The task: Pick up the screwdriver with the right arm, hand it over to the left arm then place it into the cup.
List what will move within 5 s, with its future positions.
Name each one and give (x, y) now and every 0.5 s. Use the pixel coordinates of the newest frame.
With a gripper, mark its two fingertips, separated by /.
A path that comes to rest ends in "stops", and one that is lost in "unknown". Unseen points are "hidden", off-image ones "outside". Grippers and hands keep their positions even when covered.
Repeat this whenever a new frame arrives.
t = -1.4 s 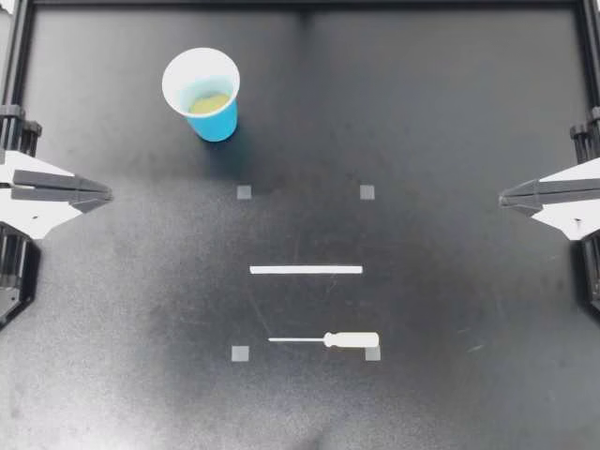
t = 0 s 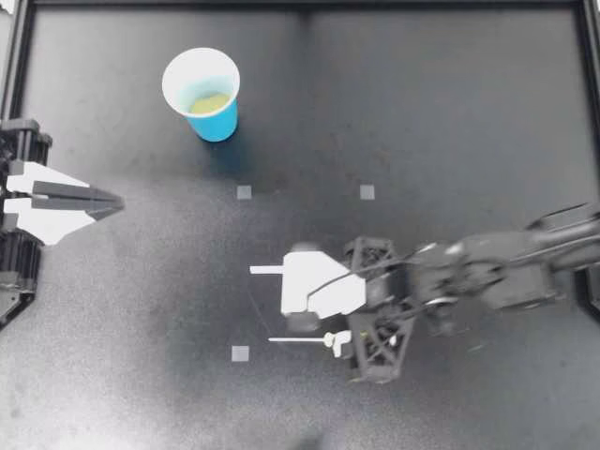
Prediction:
yellow-handled screwdriver: (328, 339) (328, 339) (328, 339) (328, 339) (309, 319) (284, 225) (272, 217) (260, 210) (247, 202) (246, 202) (205, 116)
left gripper: (123, 200)/(123, 205) (122, 201)/(122, 206) (122, 202)/(122, 207) (121, 202)/(121, 208) (148, 201)/(148, 217) (182, 169)/(179, 220) (204, 175)/(202, 211) (226, 181)/(225, 202) (248, 187)/(248, 192) (247, 186)/(247, 191) (203, 97)/(204, 102)
right gripper: (337, 306)/(341, 351) (339, 314)/(342, 349) (341, 323)/(343, 347) (343, 332)/(344, 345) (316, 306)/(316, 326) (286, 218)/(286, 237) (275, 211)/(275, 230) (264, 203)/(263, 223) (253, 196)/(252, 216) (250, 176)/(249, 224) (280, 166)/(277, 217)

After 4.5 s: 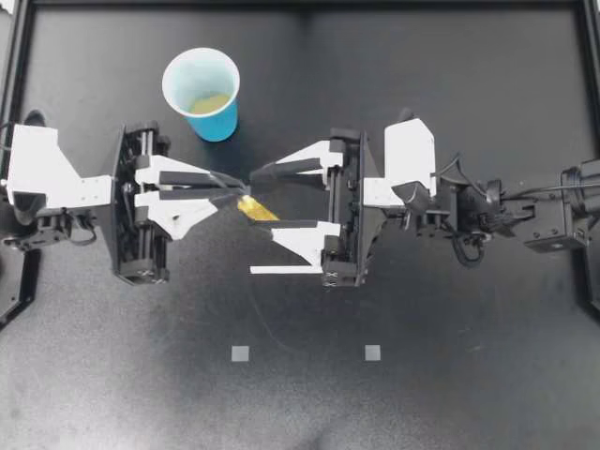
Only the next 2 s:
yellow-handled screwdriver: (246, 202) (205, 116) (182, 71) (188, 88) (193, 105)
left gripper: (247, 186)/(247, 191) (203, 97)/(204, 102) (177, 40)/(183, 50) (178, 34)/(192, 51) (179, 27)/(201, 53)
right gripper: (250, 176)/(249, 224) (280, 166)/(277, 217) (297, 160)/(294, 213) stops

